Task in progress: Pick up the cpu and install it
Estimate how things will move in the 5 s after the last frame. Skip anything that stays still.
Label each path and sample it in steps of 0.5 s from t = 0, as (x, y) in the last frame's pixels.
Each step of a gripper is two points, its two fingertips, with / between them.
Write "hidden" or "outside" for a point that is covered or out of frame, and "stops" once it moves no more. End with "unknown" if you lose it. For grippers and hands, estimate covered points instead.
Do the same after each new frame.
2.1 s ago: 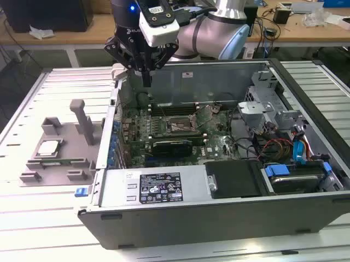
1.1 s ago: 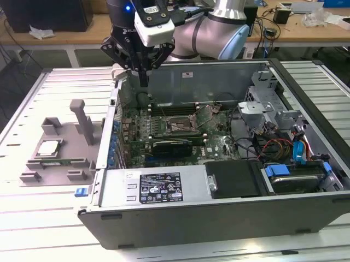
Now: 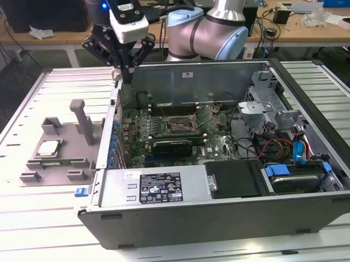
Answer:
gripper: (128, 81)/(128, 81) (121, 80)/(121, 80) (114, 79)/(114, 79) (108, 78)/(108, 78) (101, 77)/(101, 77) (94, 76)/(94, 76) (88, 75)/(87, 75) (79, 75)/(79, 75) (67, 80)/(67, 80) (62, 83)/(62, 83) (55, 86)/(55, 86)

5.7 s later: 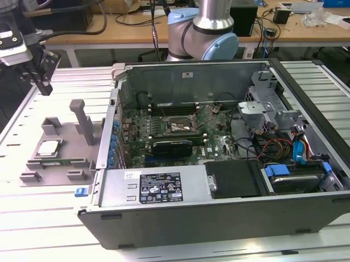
gripper: (48, 91)/(47, 91) (44, 94)/(43, 94) (42, 99)/(41, 99) (41, 103)/(41, 103) (40, 105)/(40, 105) (39, 106)/(39, 106) (39, 106)/(39, 106) (39, 106)/(39, 106) (39, 106)/(39, 106) (40, 110)/(39, 110) (39, 115)/(39, 115)

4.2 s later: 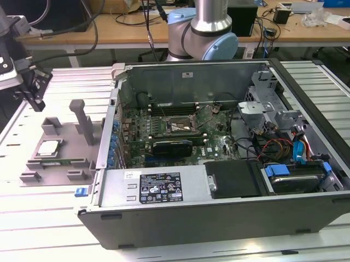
gripper: (40, 108)/(39, 108) (40, 112)/(39, 112) (39, 116)/(39, 116) (38, 121)/(38, 121) (39, 126)/(39, 126) (40, 132)/(40, 132) (40, 136)/(40, 136) (42, 138)/(42, 138) (43, 141)/(43, 141) (44, 142)/(44, 142) (45, 143)/(44, 143)

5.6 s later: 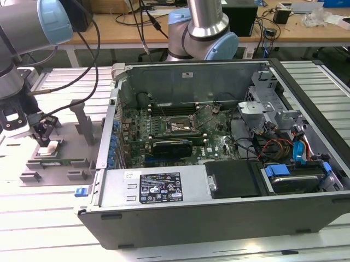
gripper: (45, 143)/(44, 143) (50, 143)/(39, 143) (53, 143)/(36, 143) (55, 144)/(38, 144) (55, 145)/(38, 145) (55, 145)/(39, 145) (55, 145)/(39, 145) (57, 144)/(37, 144) (57, 143)/(38, 142) (56, 143)/(36, 143) (53, 144)/(34, 143)

